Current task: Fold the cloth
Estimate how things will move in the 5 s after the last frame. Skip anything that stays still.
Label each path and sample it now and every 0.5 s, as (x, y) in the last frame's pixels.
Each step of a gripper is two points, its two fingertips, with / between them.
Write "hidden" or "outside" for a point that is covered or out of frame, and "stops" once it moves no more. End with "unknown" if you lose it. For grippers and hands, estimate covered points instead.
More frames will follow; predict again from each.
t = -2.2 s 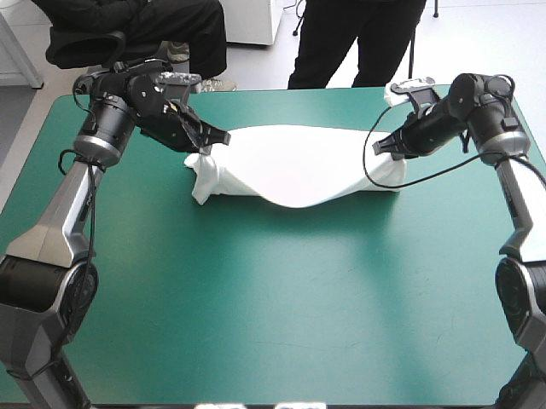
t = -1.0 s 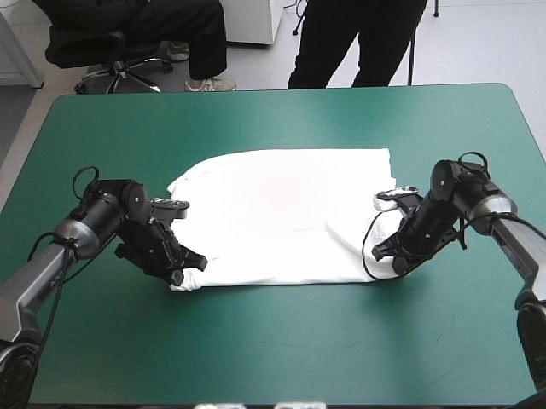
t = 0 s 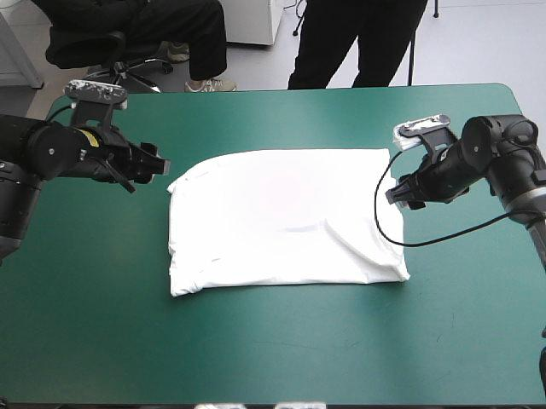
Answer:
left gripper: (146, 181)/(150, 153) (146, 178)/(150, 148) (145, 175)/(149, 143) (143, 175)/(147, 142) (143, 175)/(147, 142) (143, 175)/(145, 142) (142, 205)/(146, 174) (161, 258)/(159, 231) (181, 281)/(171, 262) (194, 282)/(178, 269) (197, 284)/(186, 276)
right gripper: (413, 209)/(405, 181) (404, 205)/(402, 180) (399, 213)/(402, 192) (392, 228)/(399, 210) (374, 223)/(382, 210) (364, 230)/(375, 220) (385, 219)/(388, 202) (415, 211)/(406, 183) (426, 217)/(416, 187) (421, 236)/(412, 207) (415, 261)/(407, 232)

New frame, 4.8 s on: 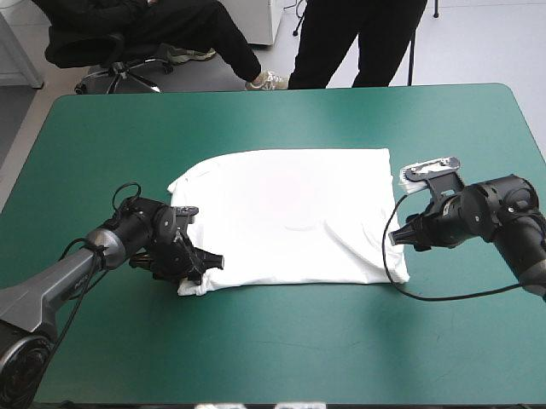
white cloth: (288, 218) (288, 218) (288, 218) (288, 219) (284, 222) (280, 220) (280, 211) (281, 202) (281, 197) stops
left gripper: (197, 285)/(182, 273) (197, 283)/(193, 280) (197, 283)/(193, 280) (197, 283)/(193, 280) (187, 281)/(184, 277) (181, 264)/(178, 261) (188, 232)/(185, 229) (196, 200)/(193, 198) (199, 181)/(189, 175) (183, 188)/(165, 176) (187, 196)/(170, 185)
right gripper: (419, 251)/(410, 221) (411, 276)/(402, 247) (399, 281)/(394, 258) (394, 281)/(393, 269) (398, 274)/(398, 270) (395, 257)/(396, 253) (384, 227)/(385, 223) (373, 197)/(374, 193) (366, 185)/(366, 174) (388, 183)/(384, 159) (410, 174)/(407, 148)

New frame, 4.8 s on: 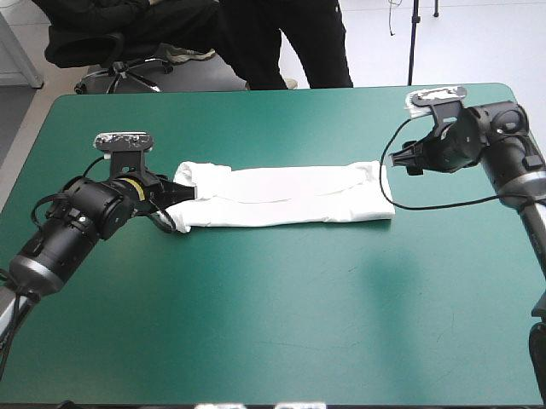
white cloth: (281, 197) (281, 197) (281, 197) (281, 197) (281, 197) (281, 197) (281, 191) (282, 188) (270, 187) (249, 193) (225, 203)
left gripper: (169, 194)/(150, 182) (206, 197)/(192, 188) (244, 199)/(234, 193) (281, 202)/(275, 199) (286, 204)/(281, 201) (289, 205)/(284, 202) (289, 205)/(284, 202) (285, 209)/(280, 206) (233, 170)/(229, 166) (175, 140)/(173, 130) (124, 124)/(124, 106)
right gripper: (411, 174)/(406, 147) (409, 174)/(407, 149) (406, 173)/(408, 151) (403, 173)/(408, 153) (381, 191)/(389, 169) (373, 198)/(378, 186) (370, 178)/(372, 172) (368, 166)/(371, 161) (342, 158)/(344, 152) (277, 167)/(277, 161) (201, 186)/(199, 178)

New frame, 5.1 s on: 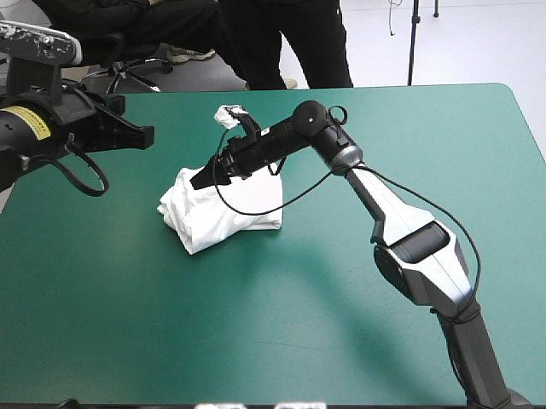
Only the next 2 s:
left gripper: (119, 122)/(119, 104) (121, 124)/(122, 107) (121, 124)/(122, 107) (126, 124)/(127, 107) (136, 127)/(137, 111)
right gripper: (194, 187)/(191, 180) (266, 147)/(263, 139) (289, 181)/(289, 163) (266, 200)/(271, 183) (265, 202)/(267, 194)

